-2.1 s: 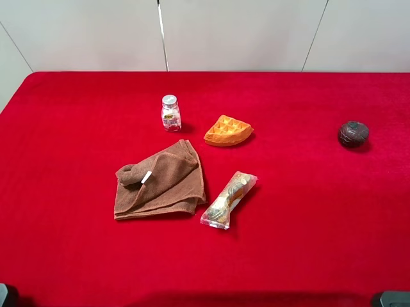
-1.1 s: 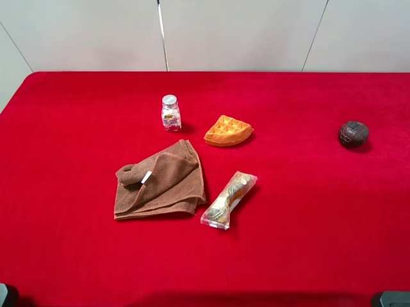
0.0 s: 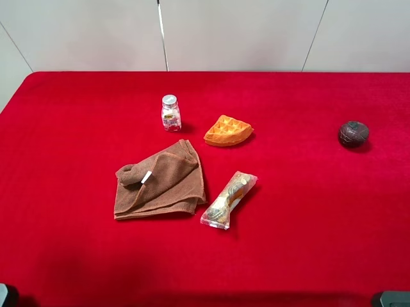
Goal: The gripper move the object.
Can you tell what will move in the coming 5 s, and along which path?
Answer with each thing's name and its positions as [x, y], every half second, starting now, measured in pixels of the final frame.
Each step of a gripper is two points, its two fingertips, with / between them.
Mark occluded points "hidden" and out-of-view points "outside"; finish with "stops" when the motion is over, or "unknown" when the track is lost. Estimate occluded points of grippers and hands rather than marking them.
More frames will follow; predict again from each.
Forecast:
black robot gripper: outside outside [0, 56]/[58, 60] [42, 65]/[93, 73] [83, 73]/[129, 86] [120, 86]/[160, 102] [136, 102]/[173, 119] [148, 109]/[183, 127] [156, 116]/[183, 130] [162, 119]/[181, 128] [163, 119]/[180, 127]

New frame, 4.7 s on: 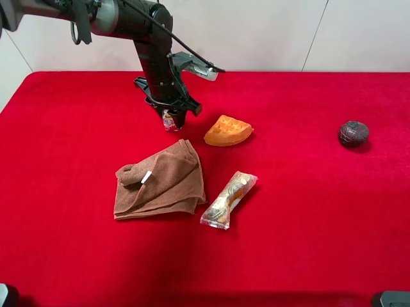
small clear bottle with silver cap: [171, 114] [171, 114] [171, 97] [179, 83] [204, 80] [236, 95] [266, 118] [285, 141] [288, 163] [288, 175] [288, 186]
black robot gripper: [163, 119]/[180, 127] [163, 119]/[180, 127] [163, 102]/[180, 110] [171, 89]/[189, 97] [195, 86]/[214, 94] [226, 100]/[246, 111] [256, 122]/[275, 136] [273, 145]/[292, 161] [276, 166]/[295, 182] [276, 176]/[295, 191] [277, 186]/[295, 201]

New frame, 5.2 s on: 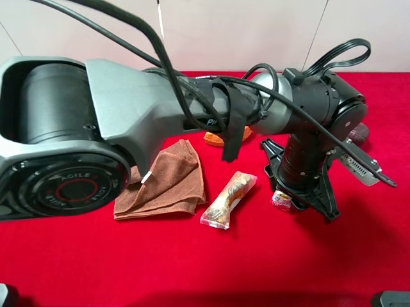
black robot gripper: [277, 191]/[295, 205] [271, 180]/[302, 213] [266, 166]/[303, 205] [262, 151]/[302, 194] [258, 137]/[301, 182] [208, 114]/[260, 162] [143, 88]/[205, 139] [16, 120]/[100, 126] outside outside outside

